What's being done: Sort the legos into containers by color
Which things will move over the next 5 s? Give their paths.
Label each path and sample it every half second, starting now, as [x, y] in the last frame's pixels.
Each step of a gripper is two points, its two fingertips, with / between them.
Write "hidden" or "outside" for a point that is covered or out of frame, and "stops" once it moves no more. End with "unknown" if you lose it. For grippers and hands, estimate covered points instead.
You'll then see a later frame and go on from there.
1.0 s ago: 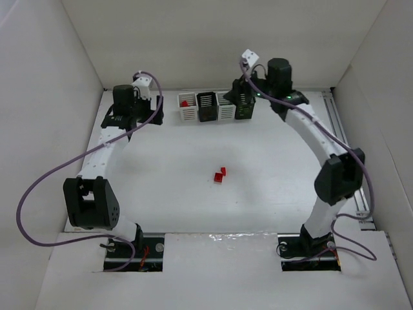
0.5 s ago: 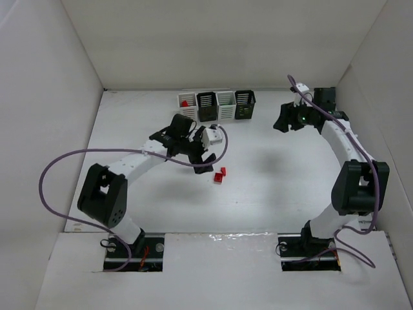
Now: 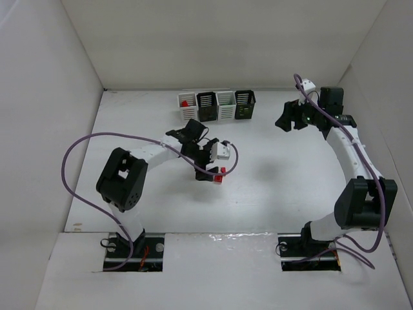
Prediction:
square red lego brick: [218, 178] [218, 178] [218, 178] hidden hidden [181, 86] [182, 92] [186, 95] [188, 104] stops
robot's left gripper: [215, 161]/[214, 180] [220, 169]/[218, 185] [221, 173]/[219, 184] [219, 174]/[218, 181] [214, 151]/[215, 157] [174, 82]/[180, 85] [177, 93]/[182, 95] [184, 94]/[189, 96] [182, 86]/[193, 90] [140, 65]/[161, 69] [134, 90]/[157, 93]
robot's right gripper: [275, 123]/[288, 118] [275, 123]/[288, 118] [275, 123]/[288, 119] [274, 122]/[287, 118] [268, 118]/[280, 112] [258, 114]/[269, 108] [256, 115]/[267, 109] [255, 113]/[267, 107] [251, 114]/[262, 107] [220, 160]/[227, 152] [219, 170]/[230, 162]

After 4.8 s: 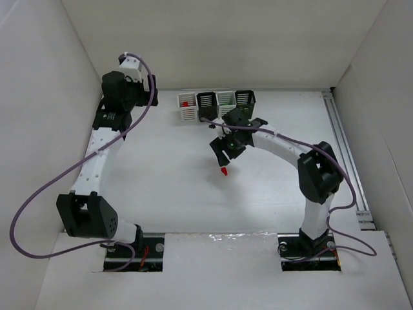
small tapered red lego: [224, 171] [224, 171] [224, 172] [222, 168] hidden [185, 94] [184, 90] [186, 102] stops
robot's left gripper: [134, 87]/[157, 90] [137, 91]/[159, 94] [138, 92]/[160, 95] [138, 92]/[160, 95] [135, 97]/[159, 99] [130, 102]/[155, 104] [128, 104]/[153, 105] [128, 104]/[153, 105] [129, 104]/[154, 105] [150, 103]/[173, 108] [154, 129]/[175, 134]
robot's right gripper: [220, 165]/[230, 157] [222, 178]/[234, 170] [222, 175]/[229, 170] [222, 171]/[224, 169] [201, 101]/[204, 99] [187, 97]/[189, 96] [182, 91]/[185, 90] [184, 97]/[187, 96] [181, 94]/[189, 91] [234, 74]/[251, 67] [263, 126]/[282, 121]

